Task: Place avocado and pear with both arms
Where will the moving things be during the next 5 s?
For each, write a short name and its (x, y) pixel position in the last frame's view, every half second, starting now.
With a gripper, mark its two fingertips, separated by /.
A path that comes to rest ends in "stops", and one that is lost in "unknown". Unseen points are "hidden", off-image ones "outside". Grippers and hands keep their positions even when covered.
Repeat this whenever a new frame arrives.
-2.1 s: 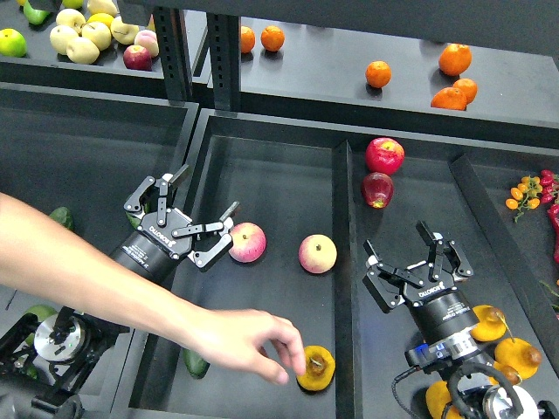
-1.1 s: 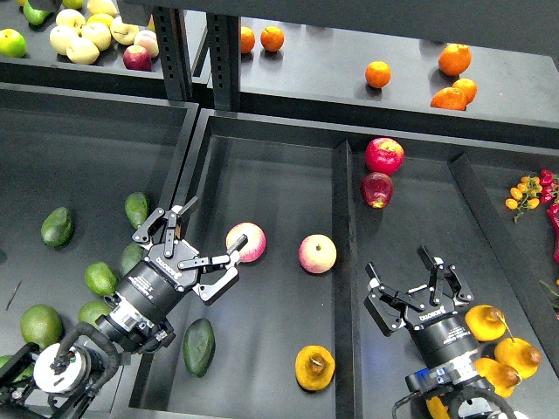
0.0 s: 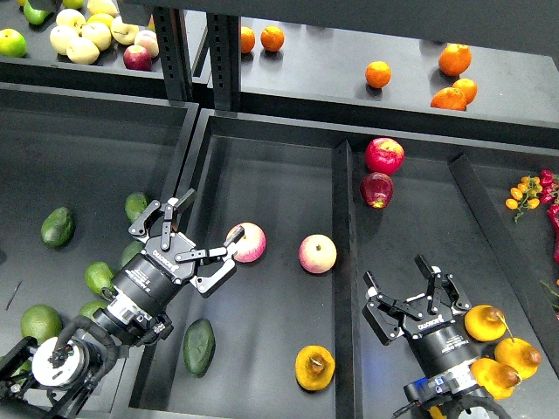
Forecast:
robot's left gripper: (202, 202)/(244, 237) (205, 205)/(246, 241) (239, 202)/(262, 255) (246, 235)/(222, 281) (210, 260)/(167, 281) (228, 305)/(181, 308) (226, 307)/(179, 307) (219, 314)/(174, 314) (209, 324)/(164, 325) (217, 334)/(173, 335) (214, 333)/(176, 335)
robot's right gripper: (413, 263)/(368, 276) (413, 264)/(368, 278) (418, 253)/(373, 264) (425, 215)/(381, 225) (425, 193)/(379, 206) (424, 178)/(378, 192) stops

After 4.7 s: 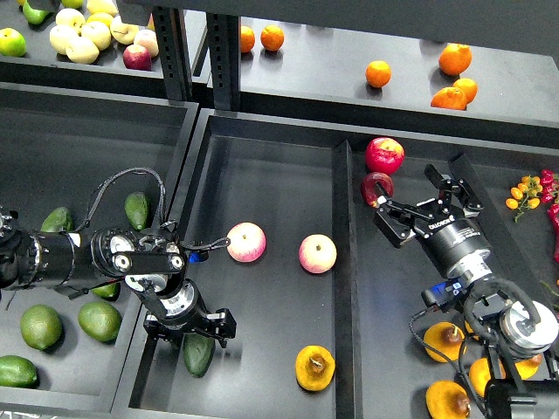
dark green avocado: (199, 347) (202, 350) (207, 321) (213, 275) (151, 224) (116, 237) (109, 250) (110, 255) (93, 257) (81, 258) (81, 258)
robot's left gripper: (215, 335)/(174, 337) (213, 338)/(181, 340) (206, 332)/(195, 334) (211, 264)/(199, 268) (119, 202)/(107, 210) (97, 225)/(84, 233) (109, 247)/(92, 258) (117, 248)/(93, 263) (128, 241)/(94, 264) (130, 195)/(94, 222) (191, 125)/(183, 171)
robot's right gripper: (424, 177)/(378, 191) (424, 175)/(378, 189) (424, 172)/(377, 186) (423, 170)/(376, 185) (422, 170)/(375, 185) (421, 172)/(374, 187) (421, 174)/(374, 189) (420, 174)/(374, 189) (420, 174)/(373, 189) (419, 175)/(372, 190) (421, 199)/(376, 212)

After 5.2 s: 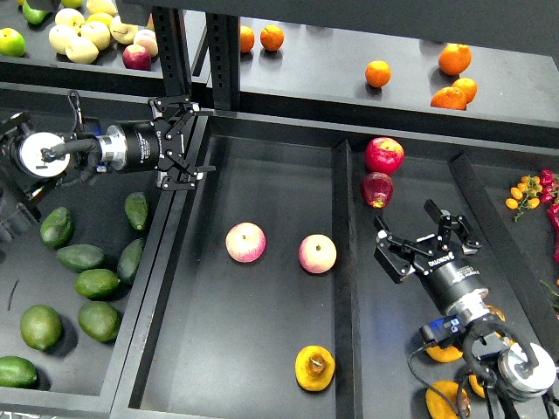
robot's left gripper: (207, 122)/(210, 172) (233, 161)/(259, 208) (211, 213)/(244, 253) (202, 241)/(235, 279) (195, 233)/(231, 270) stops
robot's right gripper: (424, 213)/(378, 226) (453, 266)/(408, 288) (462, 279)/(431, 320) (422, 286)/(409, 334) (378, 308)/(372, 357) (349, 316)/(346, 366) (340, 334)/(339, 383) (329, 336)/(328, 384) (322, 338)/(320, 380) (319, 342)/(317, 377) (317, 352)/(316, 370)

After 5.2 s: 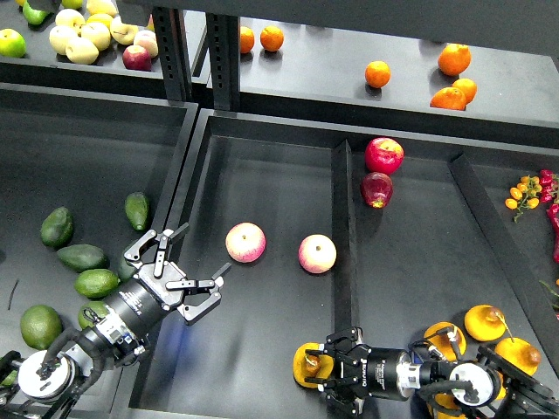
yellow pear: (313, 365) (317, 341) (358, 307) (408, 326) (398, 356) (394, 372) (397, 377) stops
robot's right gripper: (316, 355)/(315, 368) (305, 339)/(304, 346) (366, 285)/(364, 293) (418, 329)/(416, 337) (401, 360)/(398, 370) (399, 359)/(394, 375) (403, 361)/(397, 386) (406, 351)/(397, 387) (427, 301)/(410, 348) (437, 238)/(402, 273) (400, 228)/(358, 250)

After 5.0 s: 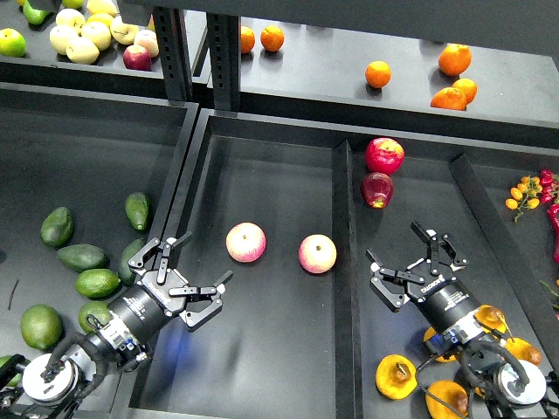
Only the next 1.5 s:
robot's left gripper: (199, 241)/(234, 277) (208, 218)/(242, 251) (202, 196)/(239, 225) (186, 194)/(226, 218)

